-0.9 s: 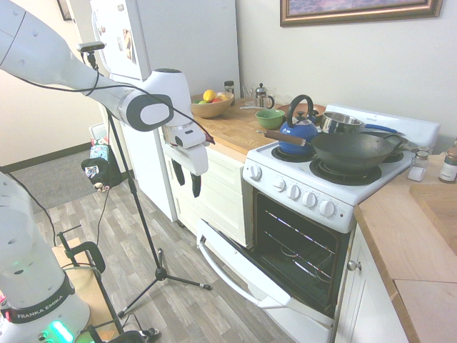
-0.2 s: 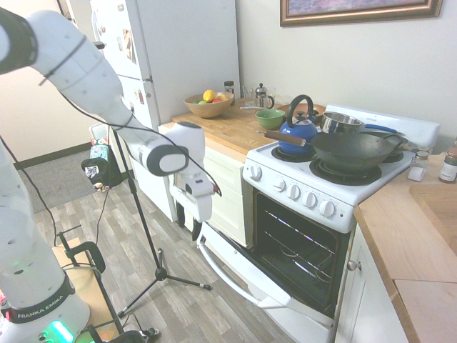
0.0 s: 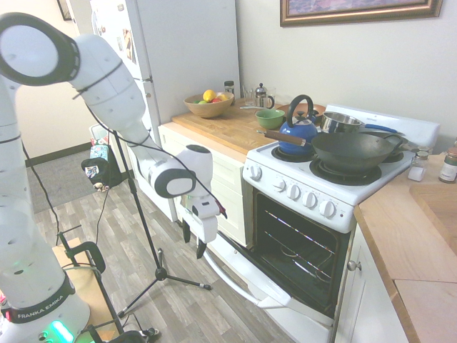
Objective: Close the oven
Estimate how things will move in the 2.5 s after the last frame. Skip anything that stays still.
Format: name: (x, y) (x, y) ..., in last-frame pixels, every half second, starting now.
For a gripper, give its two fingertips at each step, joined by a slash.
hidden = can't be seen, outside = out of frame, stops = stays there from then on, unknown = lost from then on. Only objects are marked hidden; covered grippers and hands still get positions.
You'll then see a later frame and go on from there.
white oven door: (263, 277) (263, 277) (263, 277) (266, 273) (277, 265) (287, 257)
gripper: (200, 257)/(190, 242) (213, 271)/(202, 256) (219, 267)/(207, 253) (222, 252)/(209, 240) (237, 227)/(224, 217) (256, 219)/(243, 210)

